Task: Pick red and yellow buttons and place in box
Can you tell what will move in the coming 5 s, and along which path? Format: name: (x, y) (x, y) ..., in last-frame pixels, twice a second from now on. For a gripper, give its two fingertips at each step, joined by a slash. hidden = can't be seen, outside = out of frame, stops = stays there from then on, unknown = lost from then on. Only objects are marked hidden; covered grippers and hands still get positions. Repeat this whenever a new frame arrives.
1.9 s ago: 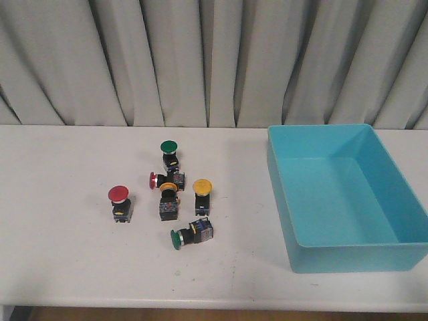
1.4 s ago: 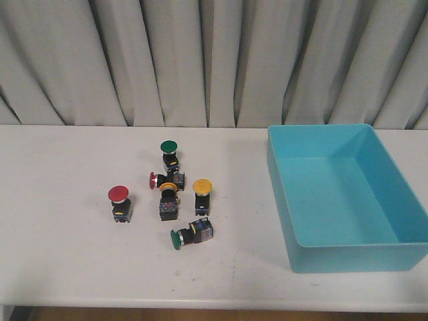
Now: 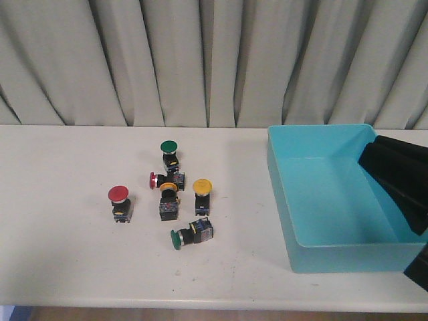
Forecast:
red push button: (120, 203) (120, 203) (120, 203) (120, 203) (120, 203) (120, 203) (120, 203) (122, 206) (176, 183) (231, 159) (279, 146)
robot's left gripper: outside outside outside (75, 136)/(101, 143) (102, 165)/(124, 171) (110, 187)/(131, 191) (111, 195)/(132, 199) (115, 196)/(129, 198) (135, 159)/(149, 158) (193, 129)/(202, 122) (254, 123)/(263, 112)
robot's right gripper: (370, 154)/(375, 150) (355, 154)/(397, 130) (356, 153)/(398, 129) (357, 153)/(397, 130) (358, 152)/(396, 131) (359, 152)/(396, 131) (359, 152)/(396, 131) (359, 151)/(395, 131) (313, 183)/(339, 150) (317, 157)/(339, 94) (316, 158)/(340, 95)

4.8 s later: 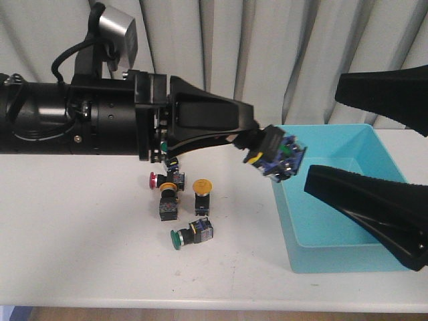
red push button: (265, 145) (300, 148) (316, 118) (322, 98) (321, 106) (318, 103) (316, 109) (320, 154) (317, 181) (311, 191) (308, 201)
robot's left gripper: (236, 128)/(245, 118) (271, 133)/(281, 122) (284, 76)/(294, 60) (284, 73)/(295, 57) (282, 87)/(293, 75) (266, 115)/(281, 112) (247, 128)/(272, 134) (217, 163)/(235, 185) (209, 185)/(219, 200) (209, 192)/(216, 204) (185, 194)/(191, 208)
robot's right gripper: (315, 160)/(338, 97) (317, 152)/(342, 91) (308, 155)/(332, 101) (310, 152)/(330, 103) (315, 138)/(328, 107) (313, 146)/(326, 115) (354, 78)/(376, 60) (339, 139)/(357, 135) (313, 181)/(327, 179) (306, 168)/(334, 165) (308, 89)/(324, 81)

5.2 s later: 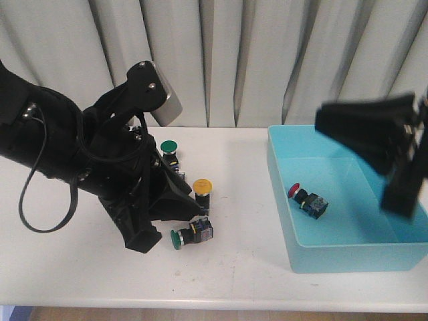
yellow push button: (202, 197) (202, 197) (202, 197) (202, 197) (202, 197) (202, 197) (202, 196) (231, 176) (278, 146) (324, 143) (347, 138)
robot's left gripper: (183, 194)/(189, 208) (163, 162)/(170, 176) (189, 122)/(202, 130) (195, 143)/(217, 150) (195, 166)/(216, 172) (194, 190)/(215, 196) (197, 192)/(210, 196) (209, 153)/(223, 156) (260, 125)/(276, 126) (311, 132)/(329, 131) (330, 121)/(349, 116)
robot's right gripper: (322, 114)/(324, 112) (364, 207)/(364, 207) (364, 209)/(364, 209) (364, 210)/(364, 210) (352, 230)/(352, 230) (352, 231)/(352, 231) (358, 222)/(358, 222) (372, 206)/(372, 206) (344, 197)/(366, 163) (337, 167)/(380, 117) (327, 171)/(367, 126)

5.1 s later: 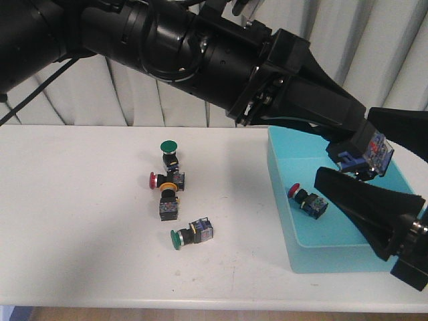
yellow push button: (350, 136) (350, 134) (349, 133) (407, 83) (372, 126) (336, 168) (345, 185) stops
robot's left gripper: (330, 121)/(349, 116) (330, 119)/(349, 115) (321, 124)/(342, 122) (312, 128)/(340, 126) (249, 142)/(270, 153) (228, 142)/(241, 151) (225, 142)/(237, 150) (205, 137)/(214, 144) (157, 74)/(157, 74) outside outside
robot's right gripper: (328, 169)/(366, 126) (338, 157)/(358, 135) (337, 158)/(356, 136) (388, 105)/(414, 95) (354, 162)/(374, 159) (324, 186)/(340, 184) (320, 181)/(349, 177) (320, 97)/(325, 95) (357, 152)/(357, 152) (370, 224)/(370, 224) (370, 224)/(370, 224)

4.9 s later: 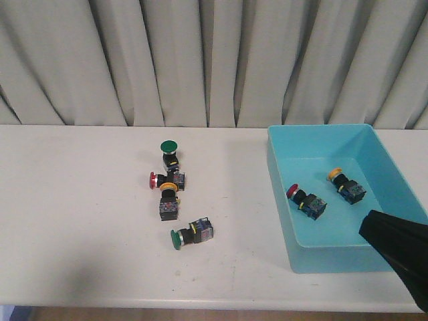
robot's left gripper: outside (10, 238)/(10, 238) outside outside outside stops
robot's right gripper: (370, 224)/(370, 224) (370, 224)/(370, 224) (370, 224)/(370, 224) (370, 224)/(370, 224) (370, 224)/(370, 224) (370, 224)/(370, 224) (370, 224)/(370, 224) outside outside outside outside

